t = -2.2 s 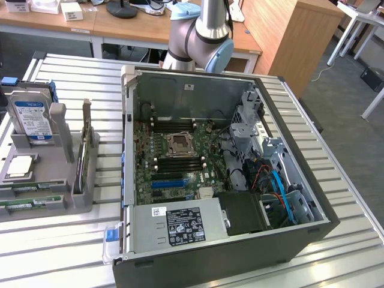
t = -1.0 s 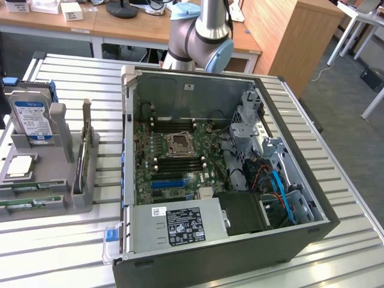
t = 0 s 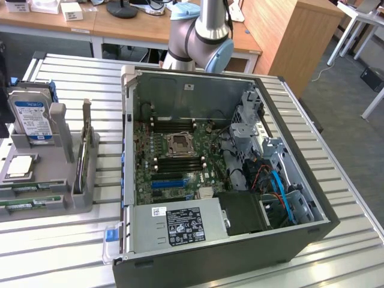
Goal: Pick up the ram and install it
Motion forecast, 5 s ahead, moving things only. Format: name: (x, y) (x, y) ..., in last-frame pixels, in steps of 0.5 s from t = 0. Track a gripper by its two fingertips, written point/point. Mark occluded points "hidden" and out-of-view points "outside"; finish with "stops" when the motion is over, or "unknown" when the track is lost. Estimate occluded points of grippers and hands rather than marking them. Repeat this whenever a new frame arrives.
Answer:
black gripper: (2, 137)/(8, 122) (5, 143)/(11, 128) (7, 148)/(13, 133) (9, 153)/(15, 138) (11, 157)/(17, 142) (12, 161)/(18, 146) (14, 165)/(20, 150) (16, 168)/(22, 153) (17, 170)/(23, 156) (17, 173)/(23, 158) (15, 178)/(21, 163)

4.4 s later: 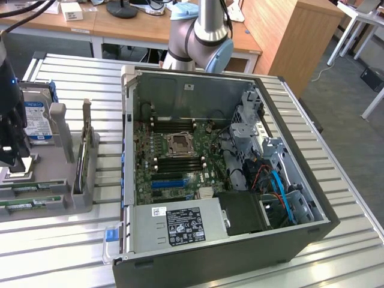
black gripper: (17, 172)/(23, 157) (16, 178)/(21, 163) (15, 180)/(20, 165) (15, 182)/(20, 166) (17, 187)/(23, 172) (19, 191)/(24, 176) (19, 191)/(24, 176) (19, 193)/(24, 178) (20, 195)/(25, 179) (21, 197)/(26, 181) (22, 198)/(27, 183)

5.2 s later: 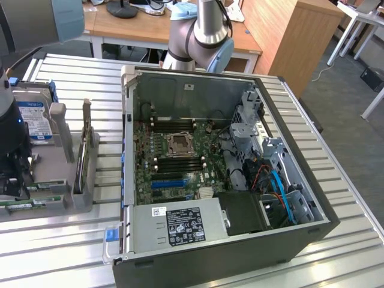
black gripper: (22, 199)/(27, 183) (26, 199)/(31, 183) (29, 199)/(34, 183) (31, 200)/(35, 184) (32, 201)/(36, 186) (33, 203)/(37, 187) (33, 204)/(37, 189) stops

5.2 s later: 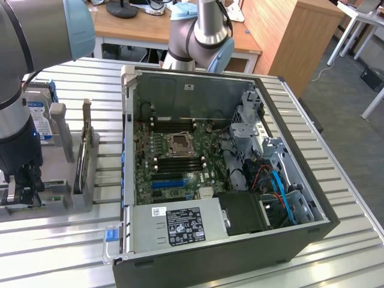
black gripper: (34, 206)/(38, 191) (35, 205)/(38, 193) (35, 204)/(38, 194) (35, 204)/(38, 194) (35, 204)/(38, 194) (35, 205)/(38, 194) (35, 202)/(37, 198) stops

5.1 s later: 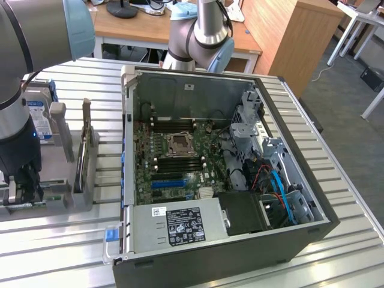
green RAM stick: (31, 204) (28, 199) (26, 194) (24, 189) (22, 184) (19, 175) (14, 164) (11, 155) (7, 145) (4, 135) (2, 128)
black gripper: (35, 201)/(36, 199) (33, 196)/(33, 194) (30, 190)/(31, 188) (27, 185)/(28, 182) (24, 179)/(25, 177) (21, 171)/(21, 169) (16, 162)/(17, 159) (11, 151)/(12, 149) (6, 141)/(7, 139) (2, 130)/(3, 127) (0, 122)/(1, 120)

